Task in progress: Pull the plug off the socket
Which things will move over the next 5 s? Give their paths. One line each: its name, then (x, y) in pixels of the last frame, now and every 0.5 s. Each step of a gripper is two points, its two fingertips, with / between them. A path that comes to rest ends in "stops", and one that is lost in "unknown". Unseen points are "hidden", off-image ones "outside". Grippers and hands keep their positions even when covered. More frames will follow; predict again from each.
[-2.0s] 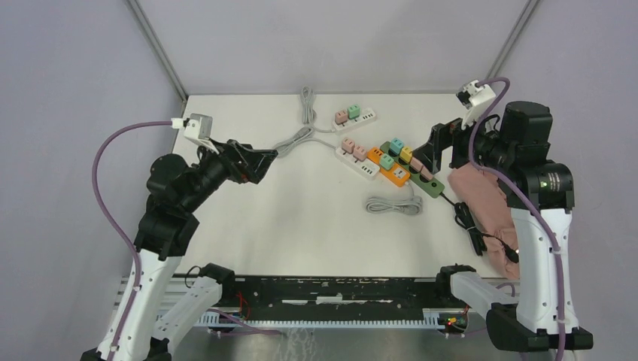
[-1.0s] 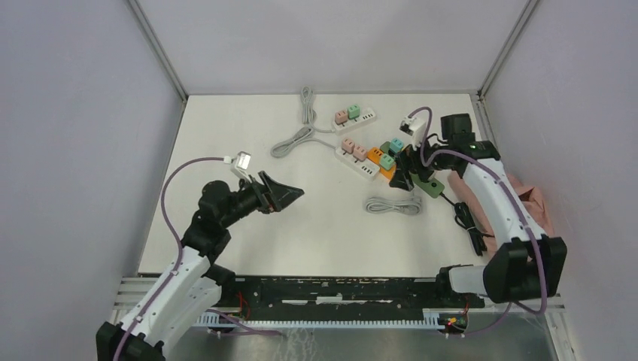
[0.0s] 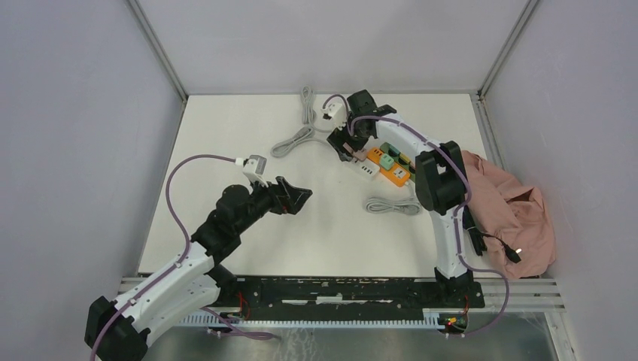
white power strip: (357, 162) (356, 163) (350, 202) (359, 232) stops
pink plug: (348, 145) hidden hidden hidden (342, 228) stops
pink plug: (360, 153) (359, 155) hidden hidden (359, 225) stops
coiled grey cable: (393, 205) (393, 205) (398, 212) (403, 224) (405, 222) (405, 222) hidden hidden (403, 222) stops
robot's left gripper: (290, 187)/(310, 190) (289, 188)/(309, 191) (287, 193)/(306, 197) (288, 196)/(302, 207) (298, 202)/(309, 214) (309, 200)/(321, 210) (314, 204)/(326, 222) (314, 203)/(328, 220) (327, 213)/(340, 231) (335, 214)/(347, 231) (340, 218)/(348, 230)
robot's right gripper: (343, 158)/(356, 141) (347, 163)/(353, 154) (341, 206)/(342, 194) (352, 242)/(346, 224) (364, 234)/(357, 205) (376, 240)/(368, 210) (381, 243)/(371, 213) stops

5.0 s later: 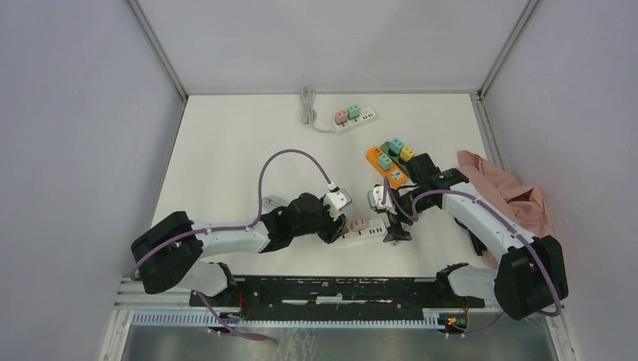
pink plug: (343, 228) (342, 230) (341, 232) (339, 236) (336, 237) stops
robot's left gripper: (340, 218)/(348, 230) (343, 222)/(348, 229) (341, 228)/(344, 236) (340, 230)/(343, 238) (339, 231)/(342, 239) (339, 232)/(342, 240) (339, 231)/(342, 239) (336, 229)/(339, 237) (337, 231)/(340, 239) (337, 228)/(343, 240) (326, 221)/(338, 245)
robot's right gripper: (383, 240)/(374, 211) (380, 239)/(373, 210) (373, 239)/(366, 211) (371, 245)/(361, 217) (368, 246)/(358, 221) (367, 247)/(360, 230) stops

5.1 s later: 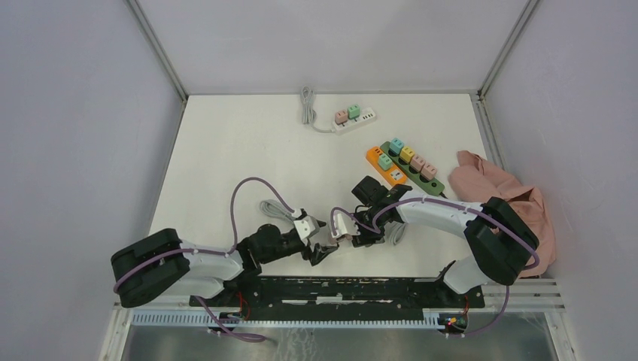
robot's left gripper: (327, 224)/(338, 246) (337, 233)/(339, 237) (333, 231)/(336, 237) (333, 232)/(336, 238) (335, 229)/(339, 234) (336, 233)/(339, 239) (336, 231)/(340, 238) (336, 229)/(340, 235) stops

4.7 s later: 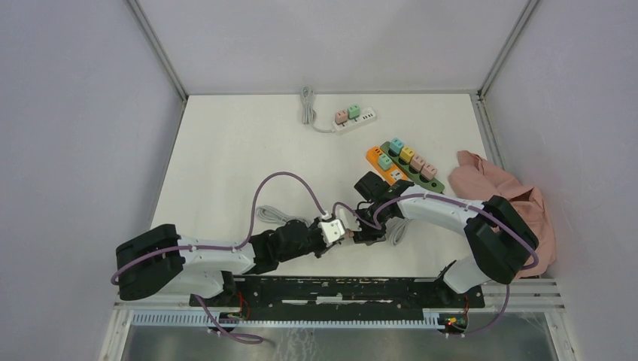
pink plug: hidden (338, 233) (337, 233) (332, 229) (308, 206) (279, 178) (249, 157) (233, 146) stops
robot's left gripper: (340, 230)/(343, 237) (340, 228)/(344, 234) (341, 227)/(344, 233) (331, 227)/(334, 233) (309, 209)/(314, 212) (277, 180)/(282, 179) (243, 154)/(244, 148) (229, 147)/(229, 136) (226, 164)/(225, 142) (234, 183)/(237, 160) (259, 188)/(270, 173)
robot's right gripper: (367, 243)/(362, 228) (367, 242)/(362, 227) (368, 240)/(364, 225) (369, 238)/(366, 223) (371, 241)/(365, 217) (376, 234)/(371, 205) stops

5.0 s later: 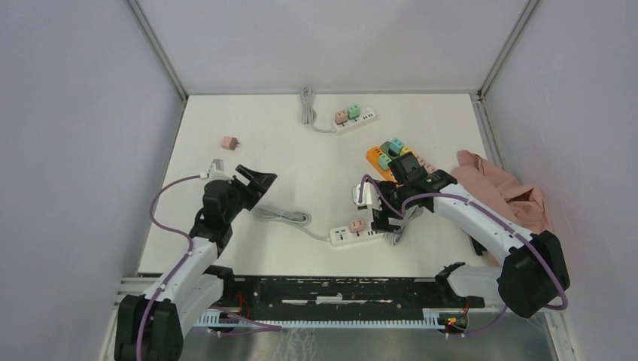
pink plug: (357, 225) (357, 225) (357, 225) (357, 225) (357, 225) (357, 225) (357, 223) (352, 225) (348, 222) stops
robot's left gripper: (263, 189)/(274, 175) (290, 193)/(300, 195) (289, 191)/(299, 201) (304, 203)/(312, 217) (331, 221)/(342, 245) (349, 215)/(356, 236) (355, 215)/(361, 229) (352, 222)/(355, 229) stops
robot's right gripper: (378, 231)/(373, 201) (378, 231)/(374, 202) (378, 231)/(374, 202) (378, 231)/(373, 202) (380, 231)/(377, 202) (380, 231)/(377, 202) (380, 232)/(377, 203) (377, 235)/(373, 206) (369, 238)/(363, 209) (364, 240)/(358, 217) (362, 238)/(358, 222)

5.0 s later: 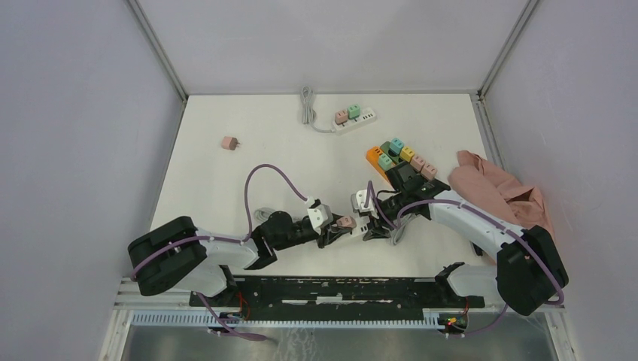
robot's left gripper: (349, 219)/(352, 227) (351, 219)/(355, 226) (349, 220)/(352, 227) (347, 213)/(350, 220) (350, 218)/(353, 225) (345, 217)/(347, 224) (347, 215)/(351, 222) (344, 218)/(347, 225) (341, 213)/(344, 220) (345, 217)/(349, 224) (338, 212)/(341, 218)

